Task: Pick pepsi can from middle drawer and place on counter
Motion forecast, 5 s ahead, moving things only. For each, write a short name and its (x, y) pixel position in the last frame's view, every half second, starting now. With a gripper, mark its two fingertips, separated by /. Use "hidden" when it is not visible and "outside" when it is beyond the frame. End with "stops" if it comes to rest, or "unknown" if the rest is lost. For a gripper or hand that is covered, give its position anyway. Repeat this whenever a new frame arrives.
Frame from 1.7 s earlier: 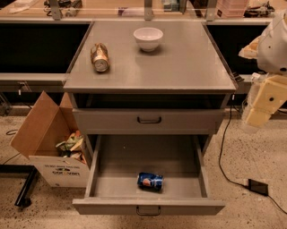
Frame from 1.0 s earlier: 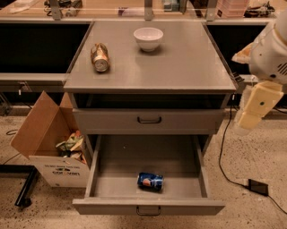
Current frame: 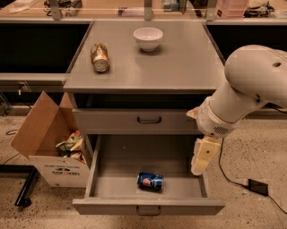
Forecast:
robot gripper: (196, 173)/(188, 114) (190, 177)/(183, 121) (184, 182)/(178, 129) (180, 186)/(176, 137) (177, 188)/(172, 140) (164, 192)/(161, 151) (157, 192)/(154, 159) (153, 191)/(151, 162) (150, 190)/(149, 166) (148, 189)/(147, 169) (147, 191)/(146, 170)

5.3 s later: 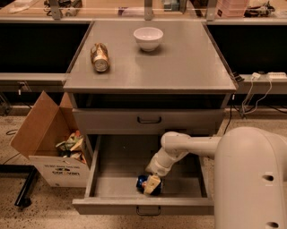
blue pepsi can: (149, 185) (152, 182) (155, 179) (161, 173) (173, 162) (181, 154) (183, 151) (184, 143) (185, 135) (182, 117) (181, 86)
robot gripper: (147, 193)/(146, 170) (149, 189)/(148, 169) (151, 186)/(151, 168) (156, 180)/(157, 164) (169, 170)/(171, 153) (177, 162)/(180, 144) (178, 159)/(181, 140) (180, 152)/(181, 129) (180, 146)/(181, 120) (176, 128)/(179, 102) (174, 96)/(179, 71)

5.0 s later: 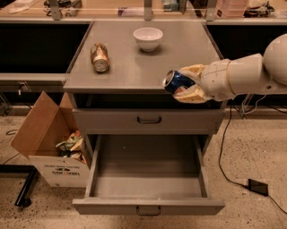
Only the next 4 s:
blue pepsi can: (181, 86) (180, 78) (180, 63) (181, 55) (182, 57) (182, 60) (181, 63) (175, 64) (178, 65)
robot gripper: (174, 96)/(179, 71) (173, 88)/(178, 62) (172, 70)/(178, 46) (171, 61)/(180, 40) (172, 62)/(182, 43) (172, 65)/(182, 46) (170, 67)/(181, 49) (168, 72)/(190, 39) (170, 70)/(197, 31)

